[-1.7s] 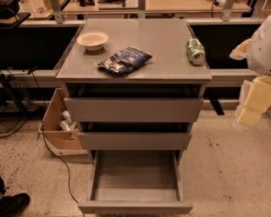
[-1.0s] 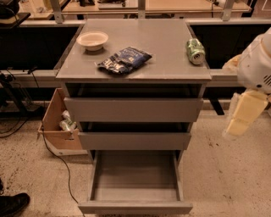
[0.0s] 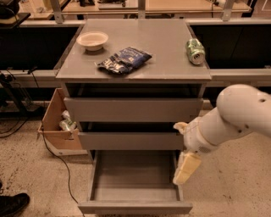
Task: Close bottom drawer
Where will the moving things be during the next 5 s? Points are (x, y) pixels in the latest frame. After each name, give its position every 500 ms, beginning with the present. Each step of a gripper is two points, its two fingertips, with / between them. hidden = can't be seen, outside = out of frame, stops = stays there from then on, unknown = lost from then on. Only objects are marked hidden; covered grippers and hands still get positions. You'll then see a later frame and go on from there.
robot gripper with yellow fingers: (174, 126)/(177, 183) (167, 134)/(169, 189) (164, 142)/(167, 197) (161, 150)/(164, 204) (153, 159)/(155, 209) (145, 168)/(145, 215) (140, 172)/(139, 215) (137, 175)/(136, 215) (135, 180)/(135, 215) (130, 182)/(131, 215) (127, 179)/(126, 215)

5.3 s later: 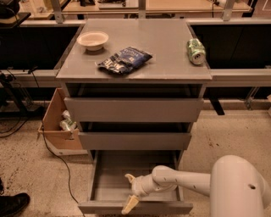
gray drawer: (135, 182) (135, 182) (135, 182) (135, 180) (135, 175) (135, 173) stops
robot gripper with yellow fingers: (126, 175)/(124, 213) (125, 177)/(122, 211) (124, 179)/(121, 209) (120, 185)/(120, 205) (119, 188)/(119, 195) (119, 184)/(119, 191) (117, 184)/(117, 187) (118, 167)/(117, 188) (120, 172)/(120, 191) (124, 189)/(124, 196) (125, 195)/(125, 197)

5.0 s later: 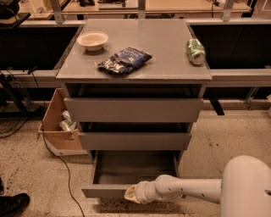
gray drawer: (135, 172) (135, 172) (136, 172) (136, 171) (136, 169) (136, 166) (136, 163) (136, 161) (136, 159) stops
robot gripper with yellow fingers: (125, 195)/(125, 197) (124, 197)/(124, 199) (124, 196)/(124, 199) (124, 194)/(124, 197) (122, 191)/(122, 193) (121, 187)/(120, 189) (119, 182)/(119, 185) (116, 175)/(115, 178) (113, 169)/(111, 171) (110, 164)/(109, 167) (110, 164)/(108, 167)

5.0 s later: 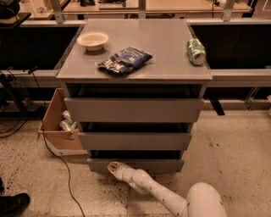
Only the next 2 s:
robot gripper with yellow fingers: (110, 164)/(108, 167) (109, 160)/(107, 162) (108, 158)/(106, 161) (114, 158)/(112, 160) (125, 156)/(124, 158)

